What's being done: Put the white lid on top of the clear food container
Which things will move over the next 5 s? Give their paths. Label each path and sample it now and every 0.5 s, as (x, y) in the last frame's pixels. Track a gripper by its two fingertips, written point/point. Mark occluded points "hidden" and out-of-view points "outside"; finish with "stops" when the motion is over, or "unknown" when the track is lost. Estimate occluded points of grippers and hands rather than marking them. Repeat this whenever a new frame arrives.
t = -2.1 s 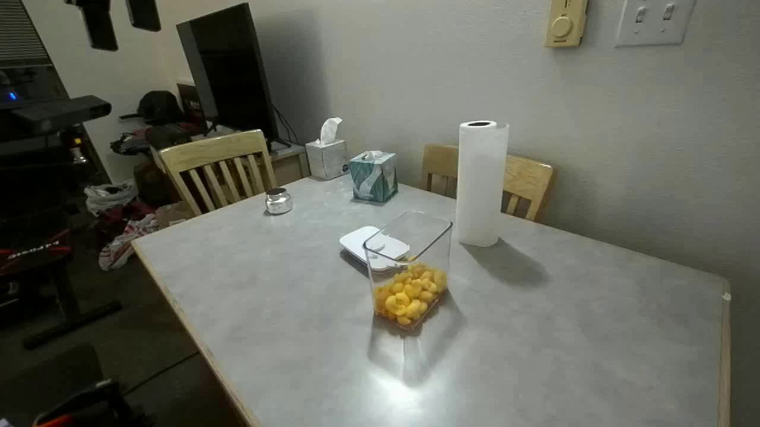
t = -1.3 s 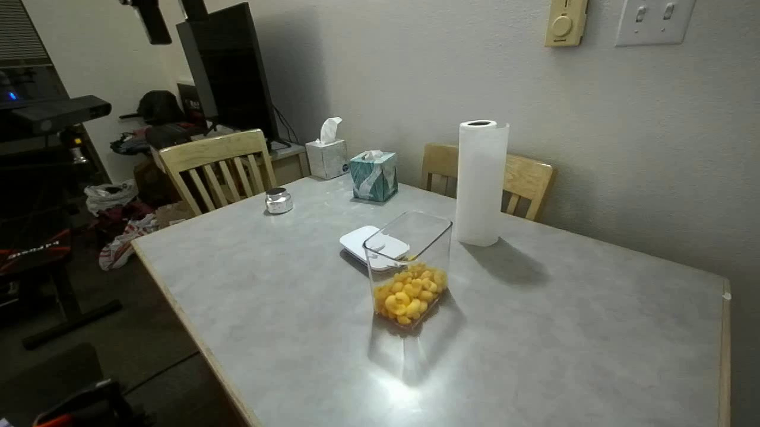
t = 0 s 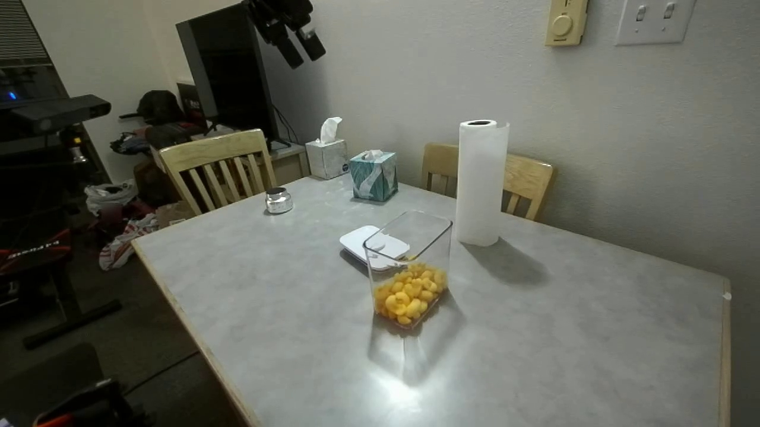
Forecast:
gripper: (321, 55)/(299, 64) (338, 124)/(311, 120) (355, 169)/(326, 160) (359, 168)/(330, 159) (386, 213)/(357, 198) (393, 220)/(364, 204) (376, 231)/(350, 213) (389, 237)/(362, 222) (388, 243)/(361, 228) (396, 251)/(370, 240) (396, 252)/(370, 241)

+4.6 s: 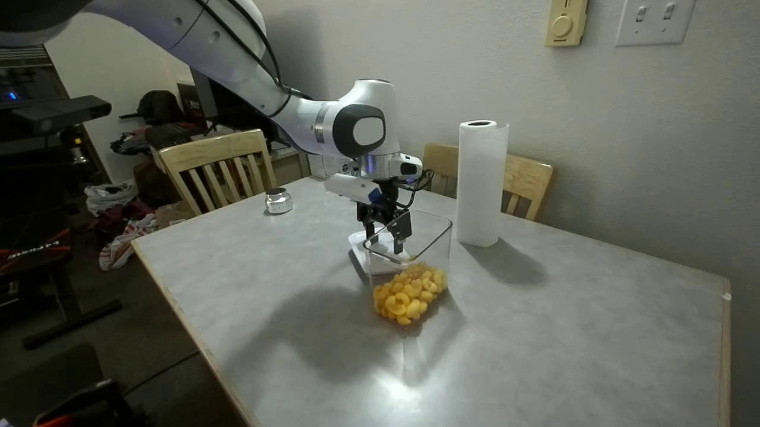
white lid: (380, 253) (379, 253) (379, 253) (379, 252) (381, 246) (382, 240) (371, 226) (366, 228) (372, 239) (384, 229) (396, 215)
gripper: (396, 252)/(371, 241) (395, 251)/(370, 240) (391, 248)/(366, 238) (388, 251)/(366, 241) (382, 250)/(369, 243) (387, 240)/(372, 233) (381, 227)/(362, 219) (375, 229)/(356, 222) (380, 238)/(360, 232) (399, 232)/(377, 231) (411, 216)/(388, 218)

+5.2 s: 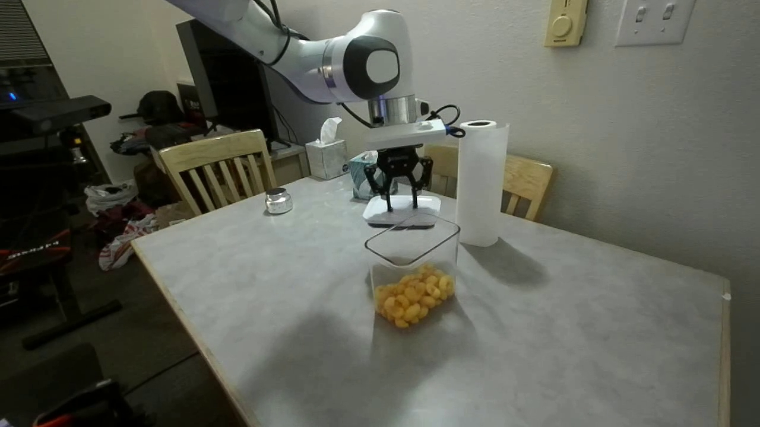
white lid: (401, 210) (414, 194) (419, 186) (414, 201) (413, 205) (435, 213) (455, 219) (434, 217) (409, 220) (398, 225) (409, 221)
clear food container with yellow snacks: (412, 272) (412, 272) (412, 272) (412, 272) (412, 272) (413, 272) (414, 273) (412, 273) (404, 273) (395, 283) (395, 283)
gripper: (413, 206)/(391, 209) (425, 188)/(402, 195) (430, 178)/(407, 186) (423, 193)/(405, 201) (422, 197)/(404, 205) (443, 197)/(430, 209) (461, 208)/(450, 222) (441, 206)/(429, 219) (416, 209)/(404, 220) (406, 214)/(392, 225) (419, 209)/(404, 222)

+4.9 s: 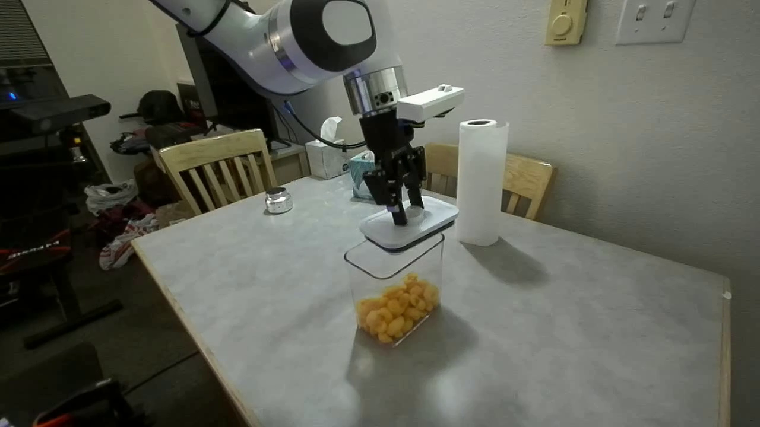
white lid: (408, 223) (410, 214) (403, 227) (397, 241) (395, 242) (400, 237) (407, 231) (407, 231) (407, 231) (402, 231) (394, 236)
gripper: (416, 211)/(402, 224) (418, 201)/(403, 214) (412, 221)/(397, 234) (405, 230)/(389, 243) (403, 229)/(386, 243) (409, 222)/(394, 237) (410, 216)/(405, 232) (412, 217)/(407, 233) (412, 216)/(407, 232) (407, 216)/(403, 232) (398, 218)/(394, 233)

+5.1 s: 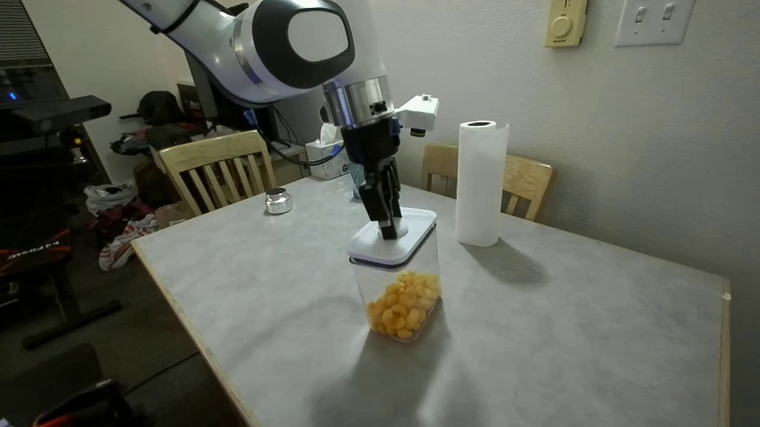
white lid: (392, 237) (385, 247) (385, 249) (385, 249) (385, 249) (384, 249) (381, 248) (379, 247) (379, 247) (378, 247) (369, 249)
clear food container with yellow snacks: (398, 279) (387, 286) (387, 286) (387, 286) (387, 286) (387, 286) (383, 283) (381, 282) (381, 282) (381, 282) (373, 284)
gripper: (396, 221)/(392, 236) (390, 231)/(385, 246) (391, 227)/(382, 252) (391, 219)/(382, 238) (392, 220)/(389, 229) (401, 234)/(401, 234) (396, 237)/(396, 237) (396, 236)/(396, 237) (397, 236)/(397, 236) (400, 233)/(400, 233) (392, 231)/(392, 231)

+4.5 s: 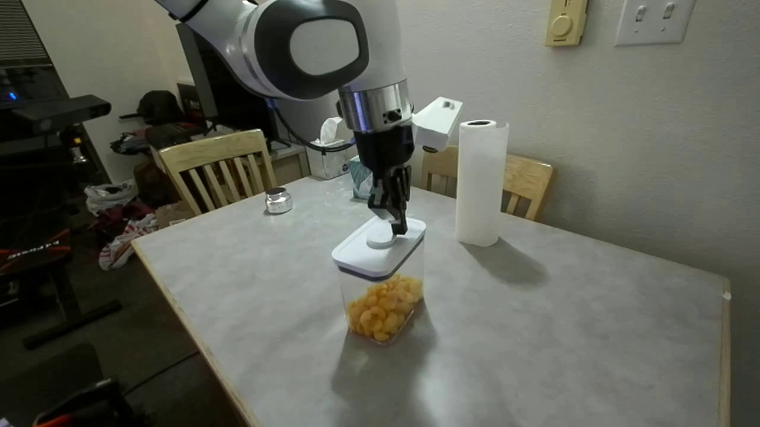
white lid: (379, 247) (370, 249) (361, 252) (354, 253) (366, 241) (376, 242) (392, 248) (403, 255) (412, 258) (402, 257) (395, 259)
clear food container with yellow snacks: (381, 282) (373, 284) (365, 286) (358, 287) (369, 276) (378, 277) (393, 284) (403, 293) (412, 297) (403, 295) (397, 297)
gripper: (401, 233)/(400, 233) (393, 231)/(393, 231) (373, 237)/(372, 237) (368, 243)/(368, 243) (380, 233)/(380, 233) (385, 232)/(385, 232) (414, 234)/(407, 246) (432, 227)/(417, 256) (445, 216)/(430, 247) (424, 220)/(404, 244) (416, 200)/(390, 219)

